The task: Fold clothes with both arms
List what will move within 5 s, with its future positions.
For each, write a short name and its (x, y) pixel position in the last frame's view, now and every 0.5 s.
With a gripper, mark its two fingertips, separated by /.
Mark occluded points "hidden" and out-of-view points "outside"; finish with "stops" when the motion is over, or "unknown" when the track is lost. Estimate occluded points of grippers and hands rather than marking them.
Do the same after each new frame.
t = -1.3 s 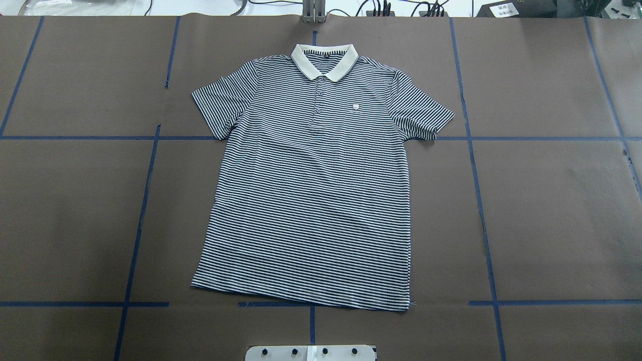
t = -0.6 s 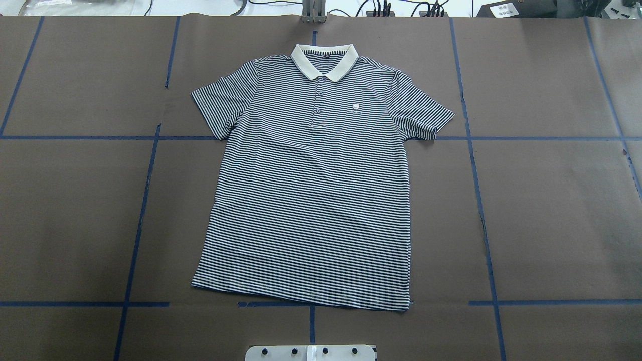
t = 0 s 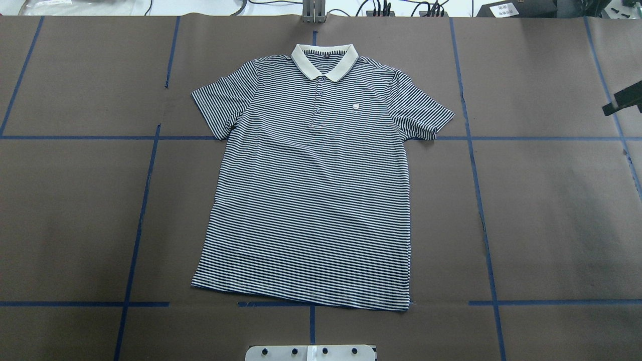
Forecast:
robot's right gripper: (601, 111)/(633, 109) (492, 95)/(522, 104) (434, 96)/(460, 108) (431, 104)/(453, 114) (436, 110)/(456, 119) (442, 115)/(458, 122) (449, 117)/(449, 117) (435, 108)/(435, 108) (392, 98)/(392, 98) (369, 91)/(369, 91) (365, 89)/(367, 90)

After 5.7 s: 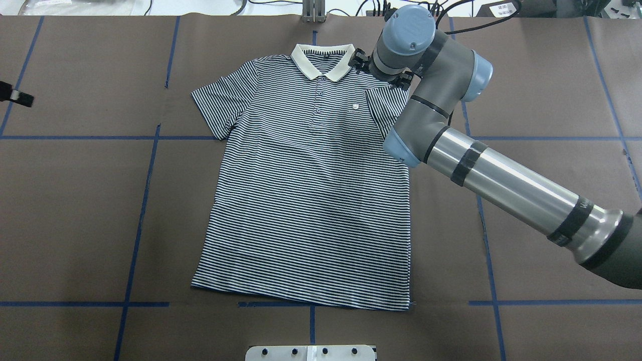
robot's left gripper: (15, 100)/(41, 105) (143, 109)/(176, 106) (173, 99)/(202, 96) (184, 102)/(206, 100) (188, 100)/(207, 99) (189, 100)/(206, 99) (190, 99)/(206, 99) (203, 95)/(204, 95) (220, 83)/(221, 82) (249, 86)/(250, 86) (261, 88)/(262, 88)
robot's right gripper: (362, 73)/(392, 86) (409, 80)/(441, 95) (432, 89)/(465, 104) (434, 89)/(467, 104) stops

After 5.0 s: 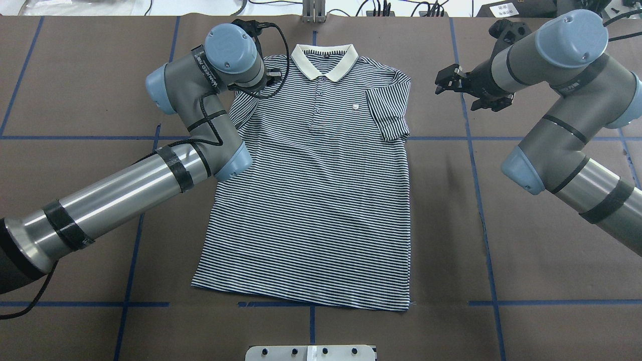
robot's left gripper: (261, 88)/(262, 88) (256, 96)/(280, 92) (227, 121)/(252, 117) (213, 136)/(239, 133) (209, 136)/(235, 132) (207, 136)/(234, 132) (207, 136)/(234, 132) (207, 135)/(234, 132) (210, 146)/(237, 141) (212, 216)/(240, 209) (191, 258)/(219, 252)
robot's right gripper: (438, 91)/(471, 106) (440, 93)/(473, 108) (422, 160)/(455, 178) (398, 259)/(431, 279) (395, 308)/(425, 330) (389, 308)/(415, 328) (392, 295)/(416, 314) (394, 297)/(407, 308) (399, 301)/(400, 302) stops

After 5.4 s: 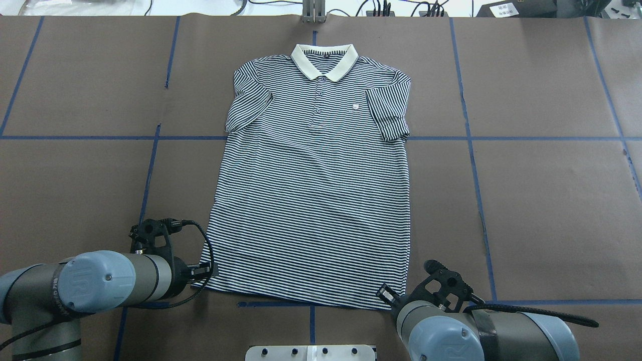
striped polo shirt: (314, 180) (314, 180) (314, 180) (315, 183) (318, 197) (318, 194) (318, 186) (317, 165) (317, 143) (315, 135) (315, 132)
robot's left gripper: (187, 277)/(215, 271) (188, 282)/(212, 277) (198, 280)/(200, 280) (204, 291)/(204, 290) (212, 323)/(212, 322) (213, 327)/(213, 326) (231, 273)/(231, 273) (223, 206)/(224, 205) (220, 143)/(220, 143) (217, 109)/(217, 109) (216, 96)/(216, 96)
robot's right gripper: (398, 302)/(399, 302) (398, 302)/(399, 303) (397, 302)/(398, 302) (400, 301)/(400, 302) (425, 305)/(426, 306) (432, 304)/(433, 304) (437, 274)/(438, 274) (432, 222)/(432, 222) (411, 149)/(411, 150) (405, 109)/(405, 110) (399, 94)/(399, 95)

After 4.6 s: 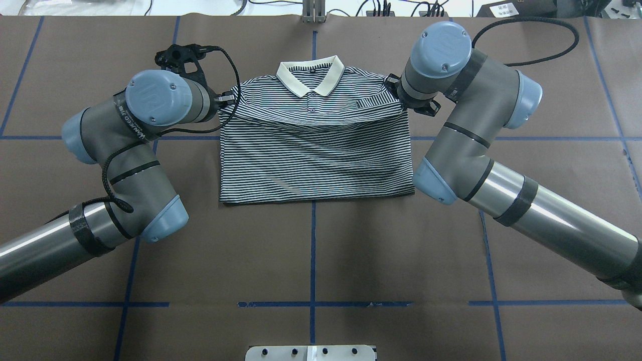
robot's left gripper: (216, 106)/(217, 106) (216, 95)/(216, 95) (218, 91)/(218, 91) (220, 91)/(221, 91) (223, 89)/(224, 89) (220, 88)/(228, 86) (204, 87)/(236, 79) (195, 101)/(228, 93) (197, 105)/(230, 97) stops
robot's right gripper: (404, 107)/(405, 107) (398, 92)/(399, 93) (397, 85)/(397, 86) (394, 87)/(399, 89) (392, 88)/(395, 90) (391, 87)/(395, 89) (381, 80)/(403, 93) (390, 115)/(415, 132) (395, 159)/(420, 178) (400, 168)/(422, 184) (400, 171)/(418, 184)

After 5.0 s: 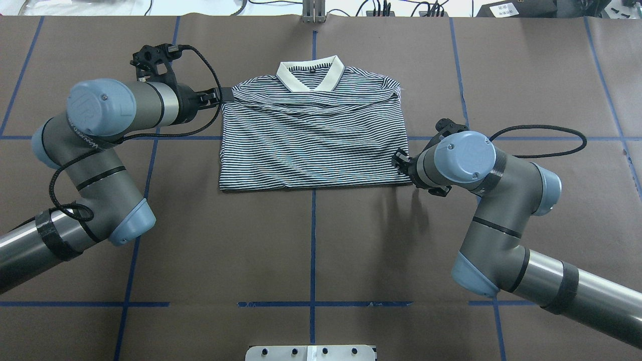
striped polo shirt: (314, 127) (314, 127) (314, 127) (313, 128) (330, 151) (364, 214) (381, 251) (384, 261) stops
robot's left gripper: (198, 106)/(231, 98) (197, 107)/(230, 98) (197, 107)/(230, 98) (197, 107)/(230, 98) (199, 107)/(232, 99) (215, 126)/(247, 116) (230, 140)/(261, 127) (243, 190)/(275, 177) (254, 250)/(277, 241) (252, 267)/(276, 260) (257, 268)/(277, 261)
robot's right gripper: (400, 171)/(418, 184) (400, 171)/(417, 184) (402, 173)/(416, 183) (406, 178)/(406, 178) (415, 206)/(416, 206) (440, 313)/(441, 314) outside outside (421, 268)/(460, 299) (426, 239)/(463, 269) (427, 238)/(465, 268)

